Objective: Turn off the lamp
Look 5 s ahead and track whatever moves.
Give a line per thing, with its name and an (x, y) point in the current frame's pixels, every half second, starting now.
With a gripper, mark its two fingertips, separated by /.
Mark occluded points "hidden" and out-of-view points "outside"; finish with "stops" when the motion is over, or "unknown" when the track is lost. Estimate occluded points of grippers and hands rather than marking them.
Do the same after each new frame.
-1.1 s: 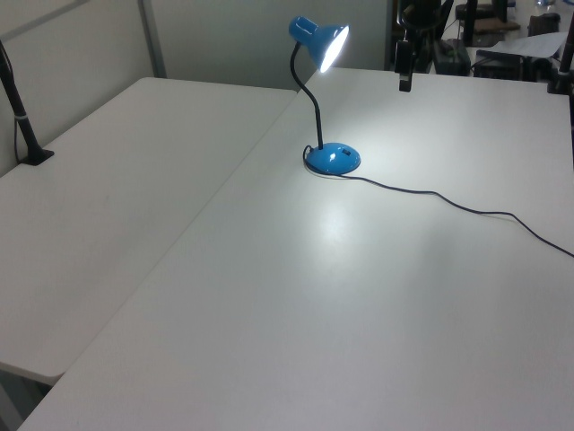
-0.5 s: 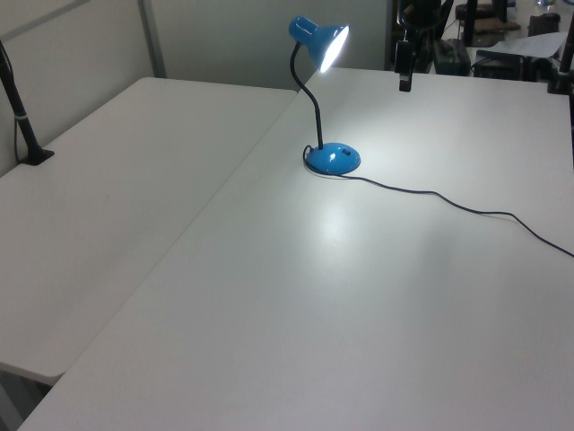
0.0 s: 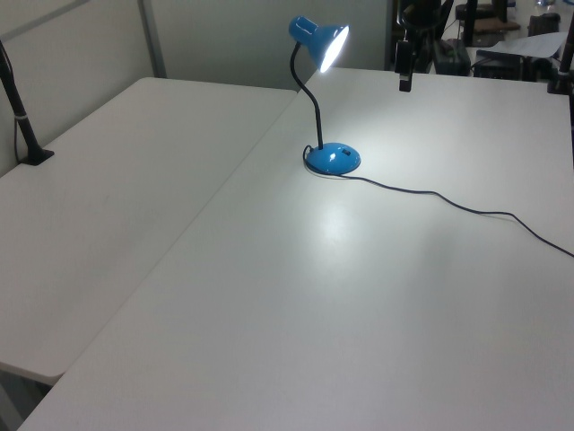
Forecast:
gripper: (420, 71)/(405, 90) (416, 78)/(408, 91) (412, 87)/(412, 87) (413, 85)/(413, 85) (405, 84)/(405, 84) (394, 105)/(394, 105) (385, 122)/(385, 122) (369, 134)/(369, 135) (360, 143)/(360, 143) (356, 145)/(355, 145) (354, 150)/(354, 150)

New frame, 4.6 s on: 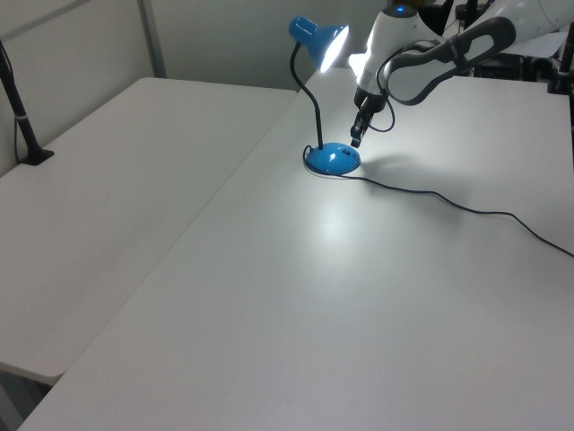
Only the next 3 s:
gripper: (355, 146)/(355, 146) (354, 151)/(354, 151) (354, 151)/(353, 151) (354, 153)/(353, 153) (363, 155)/(363, 155) (381, 138)/(381, 139) (411, 90)/(408, 97)

